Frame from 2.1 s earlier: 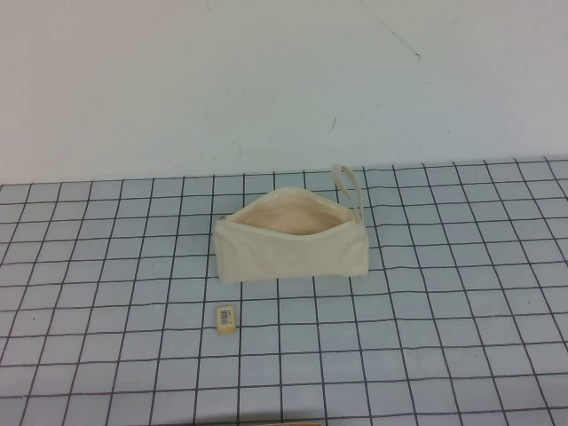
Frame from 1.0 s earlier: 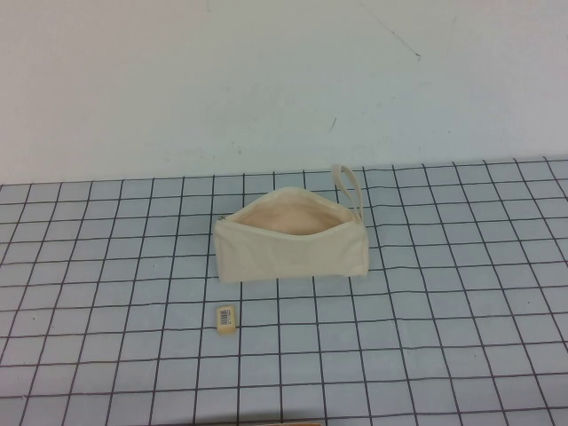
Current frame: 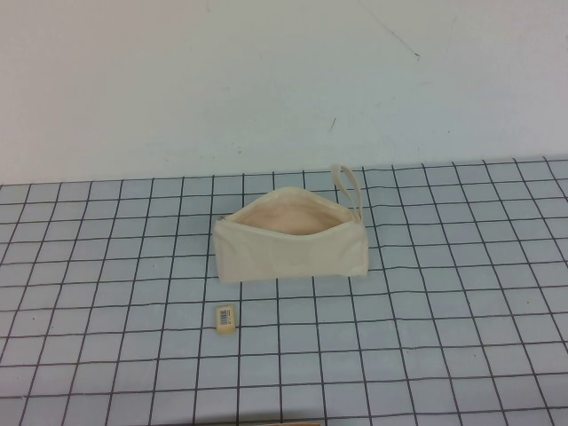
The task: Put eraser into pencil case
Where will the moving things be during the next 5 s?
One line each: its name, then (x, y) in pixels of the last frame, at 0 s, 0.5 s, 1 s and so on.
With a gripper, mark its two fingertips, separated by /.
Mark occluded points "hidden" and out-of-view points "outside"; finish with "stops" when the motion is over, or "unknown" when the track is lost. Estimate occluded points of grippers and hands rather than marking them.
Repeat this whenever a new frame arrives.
small yellow eraser: (226, 319) (226, 319) (226, 319) (226, 319) (226, 319) (226, 319) (226, 319) (226, 319) (227, 323) (277, 256) hidden
robot's left gripper: outside outside outside outside outside (78, 286)/(78, 286) (213, 312)/(221, 313) (207, 319)/(241, 325) (223, 323)/(238, 326) (261, 278)/(275, 285) (304, 184)/(322, 194)

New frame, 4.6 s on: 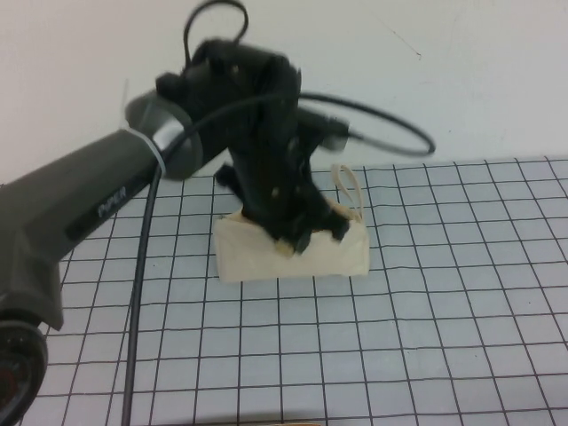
robot's left gripper: (282, 242)/(297, 249) (297, 181)/(321, 195) (290, 57)/(291, 57) outside (53, 30)/(53, 31) (85, 254)/(85, 254) (10, 374)/(11, 374) outside outside outside outside

